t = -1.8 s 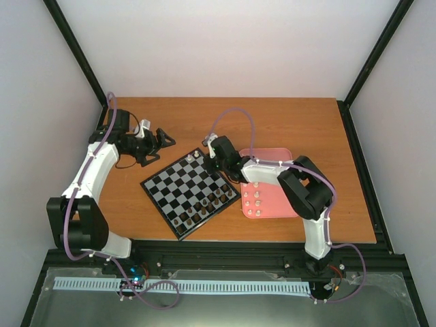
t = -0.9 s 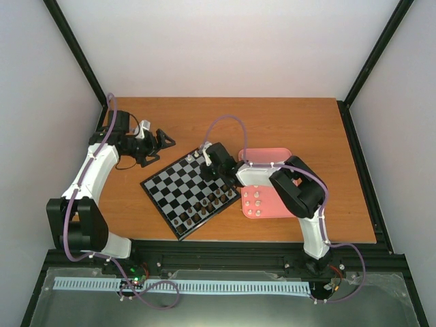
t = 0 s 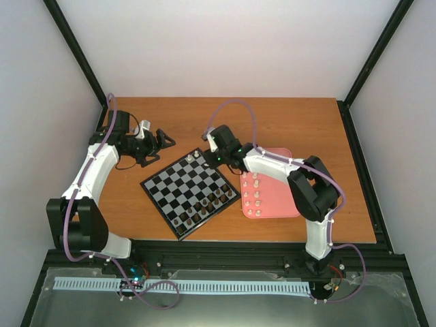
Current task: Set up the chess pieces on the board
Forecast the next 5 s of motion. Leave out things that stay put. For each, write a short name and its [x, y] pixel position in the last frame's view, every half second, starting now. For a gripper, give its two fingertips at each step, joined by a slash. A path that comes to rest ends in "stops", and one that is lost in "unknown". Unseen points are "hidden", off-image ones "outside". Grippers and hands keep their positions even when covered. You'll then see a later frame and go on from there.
white chess bishop: [207, 167] [207, 167] hidden hidden hidden hidden hidden [205, 163] [198, 147] [189, 145] [185, 144]
robot's left gripper: [159, 157]/[175, 143] [156, 152]/[172, 138] [157, 155]/[173, 142] [158, 155]/[174, 142] [158, 155]/[174, 142] [158, 156]/[174, 142] [158, 156]/[174, 143] [158, 156]/[174, 143] [166, 162]/[177, 146] [178, 150]/[185, 136] [182, 146]/[185, 138]
robot's right gripper: [204, 156]/[212, 153] [208, 150]/[214, 147] [204, 172]/[208, 169] [206, 170]/[214, 164] [207, 168]/[214, 163] [206, 169]/[214, 164] [208, 168]/[212, 166] [209, 167]/[212, 166] [200, 148]/[203, 147] [190, 150]/[192, 149] [187, 145]/[189, 144]

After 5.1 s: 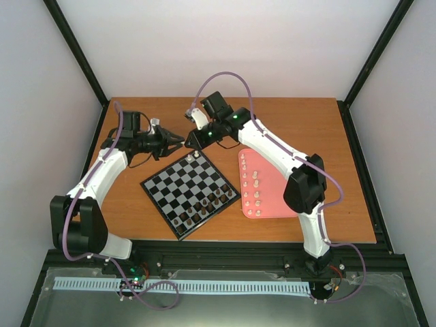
white chess bishop: [184, 143] [184, 142] [183, 143] [181, 143] [171, 159] hidden hidden hidden hidden hidden hidden
robot's left gripper: [183, 144]/[185, 140] [184, 143]/[184, 141] [185, 141]/[185, 140] [180, 142]/[181, 141] [169, 156]/[171, 156] [177, 158]/[178, 158] [180, 154]/[181, 154] [181, 158]/[182, 157] [182, 160]/[183, 159] [182, 160]/[184, 160] [177, 164]/[187, 162]
robot's right gripper: [186, 145]/[189, 144] [185, 144]/[188, 143] [185, 144]/[190, 142] [187, 146]/[197, 140] [232, 141]/[250, 135] [244, 150]/[268, 145] [246, 155]/[270, 150] stops

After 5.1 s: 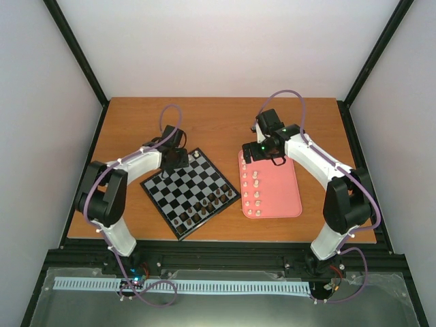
tall white chess piece: [255, 174] [255, 174] [255, 174] [255, 174] [254, 170] [254, 165] [255, 166] [257, 168] hidden hidden hidden
robot's left gripper: [176, 163]/[187, 161] [163, 156]/[187, 153] [161, 158]/[186, 156] [160, 159]/[185, 156] [159, 159]/[184, 157] [158, 159]/[183, 156] [158, 158]/[183, 156] [157, 160]/[182, 157] [163, 157]/[188, 156] [228, 150]/[248, 159] [253, 166]/[267, 174]
robot's right gripper: [245, 157]/[268, 153] [250, 162]/[270, 159] [252, 175]/[264, 173] [253, 173]/[258, 172] [255, 173]/[257, 173] [253, 161]/[255, 161] [256, 161]/[259, 161] [255, 166]/[260, 165] [251, 161]/[266, 158] [276, 143]/[297, 144] [288, 144]/[309, 147]

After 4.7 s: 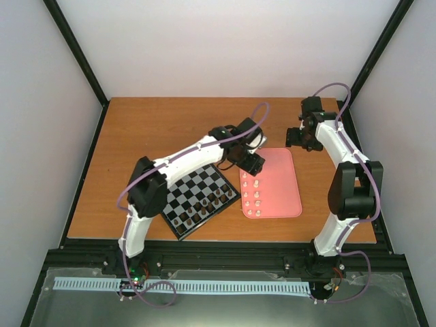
robot's left gripper: [244, 161]/[261, 171] [254, 166]/[266, 173] [255, 164]/[264, 170] [255, 168]/[260, 171] [255, 168]/[260, 171] [255, 167]/[258, 169] [254, 167]/[256, 168] [209, 136]/[212, 136] [171, 161]/[174, 161] [176, 162]/[178, 163] [176, 164]/[178, 164]
robot's right gripper: [289, 144]/[310, 147] [288, 146]/[308, 149] [287, 146]/[308, 149] [287, 146]/[307, 149] [286, 146]/[306, 149] [285, 147]/[306, 150] [284, 148]/[305, 151] [281, 148]/[301, 152] [276, 148]/[296, 151] stops

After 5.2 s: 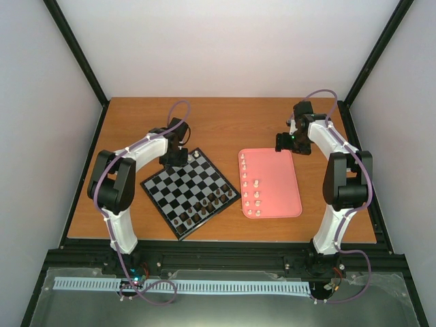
robot's left gripper: [176, 164]/[178, 164] [174, 164]/[179, 164] [168, 163]/[180, 163] [207, 156]/[230, 166] [243, 182]/[259, 194] [256, 179]/[266, 187] [255, 181]/[260, 185] [255, 180]/[257, 181] [247, 163]/[250, 164] [173, 157]/[175, 157] [167, 163]/[169, 163]

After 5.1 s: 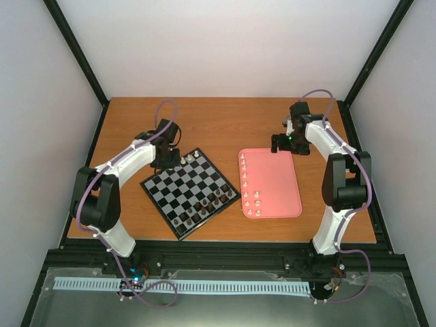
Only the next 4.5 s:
robot's left gripper: [168, 164]/[171, 164] [169, 164]/[171, 164] [168, 165]/[170, 165] [168, 165]/[170, 165] [167, 167]/[171, 167] [162, 173]/[175, 172] [151, 146]/[178, 144] [227, 172]/[245, 184] [251, 182]/[263, 192] [254, 185]/[264, 194]

